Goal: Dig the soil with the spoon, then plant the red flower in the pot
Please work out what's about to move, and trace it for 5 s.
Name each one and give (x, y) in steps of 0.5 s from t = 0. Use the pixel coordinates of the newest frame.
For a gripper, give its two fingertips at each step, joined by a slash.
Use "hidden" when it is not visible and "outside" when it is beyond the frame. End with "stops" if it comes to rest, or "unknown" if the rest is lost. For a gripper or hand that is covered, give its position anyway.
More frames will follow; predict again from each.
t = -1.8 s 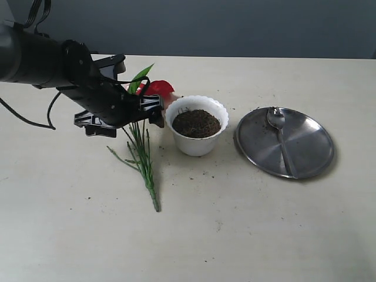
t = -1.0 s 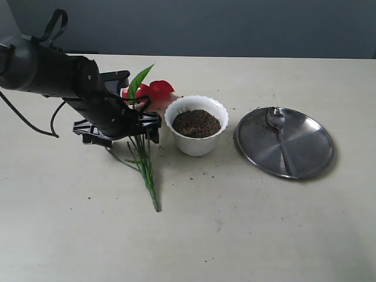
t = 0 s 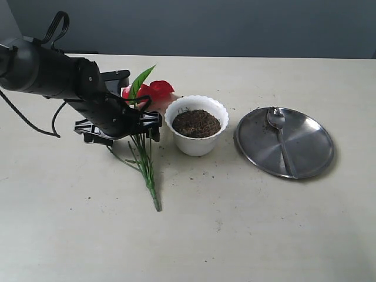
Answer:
red artificial flower with green stems: (146, 124) (149, 125) (149, 125) (149, 125) (147, 124) (143, 124) (142, 121) (132, 101) (130, 56) (145, 24) (159, 1)
robot's left gripper: (113, 142)/(158, 138) (121, 136)/(166, 134) (120, 139)/(162, 138) (122, 140)/(156, 140) (125, 144)/(151, 145) (135, 146)/(142, 146) (131, 142)/(138, 143) (122, 122)/(129, 123) (121, 82)/(128, 83) (131, 38)/(139, 38) (172, 13)/(179, 15)

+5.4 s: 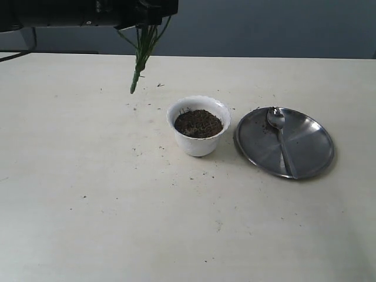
red artificial flower with green stems: (159, 0) (194, 0) (209, 7) (215, 9) (218, 10) (222, 11) (216, 9) (208, 5) (209, 7) (211, 9) (224, 19)
robot's left gripper: (180, 2)/(185, 4) (212, 11)/(216, 14) (223, 36)/(225, 40) (227, 31)/(228, 35) (234, 44)/(235, 48) (235, 36)/(236, 40) (229, 33)/(231, 36) (220, 29)/(221, 32) (222, 30)/(224, 33) (225, 32)/(227, 34) (242, 39)/(243, 43)

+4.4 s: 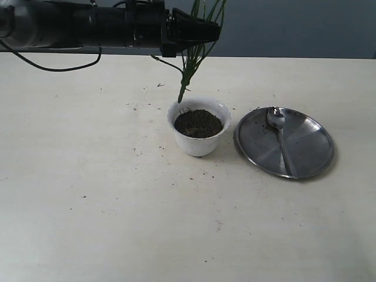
red artificial flower with green stems: (209, 7) (221, 17) (234, 26) (237, 32) (239, 39) (248, 37) (248, 37) (244, 36) (238, 38) (224, 39) (208, 41)
robot's left gripper: (222, 30)/(224, 33) (240, 38)/(241, 42) (239, 59)/(241, 63) (238, 65)/(240, 68) (240, 74)/(241, 78) (250, 70)/(251, 74) (250, 70)/(251, 74) (249, 70)/(250, 73) (241, 75)/(242, 78) (231, 80)/(232, 83) (213, 87)/(214, 90)

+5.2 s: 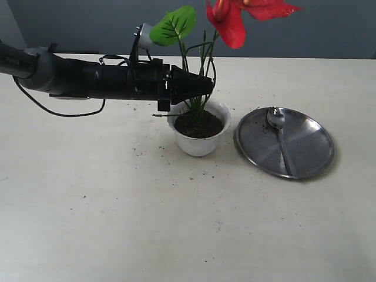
red artificial flower with green stems: (207, 45) (206, 48) (206, 48) (202, 48) (200, 48) (199, 48) (200, 49) (200, 50) (198, 51) (197, 51) (195, 52)
robot's left gripper: (212, 91)/(213, 93) (211, 97)/(212, 99) (211, 97)/(212, 100) (209, 103)/(210, 106) (208, 103)/(209, 106) (208, 103)/(209, 105) (208, 103)/(209, 105) (208, 103)/(209, 106) (207, 105)/(209, 110) (206, 105)/(208, 109) (204, 100)/(207, 105)

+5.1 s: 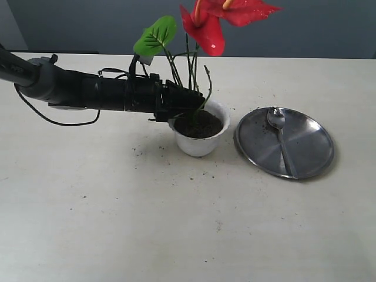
robot's left gripper: (204, 100)/(206, 105) (204, 100)/(206, 105) (204, 100)/(206, 105) (204, 99)/(207, 104) (204, 97)/(207, 104) (204, 96)/(208, 104) (204, 93)/(207, 101) (204, 94)/(207, 103) (197, 92)/(201, 100) (195, 90)/(200, 100) (194, 94)/(199, 104)

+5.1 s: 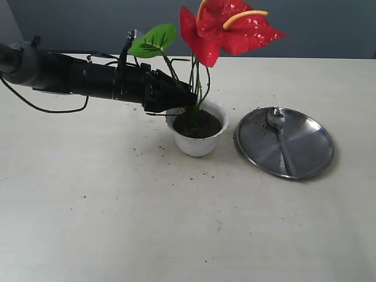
robot's left gripper: (192, 90)/(197, 101) (185, 86)/(190, 98) (176, 86)/(183, 98) (171, 84)/(176, 99) (143, 92)/(149, 102) (115, 47)/(122, 50) outside outside outside stops

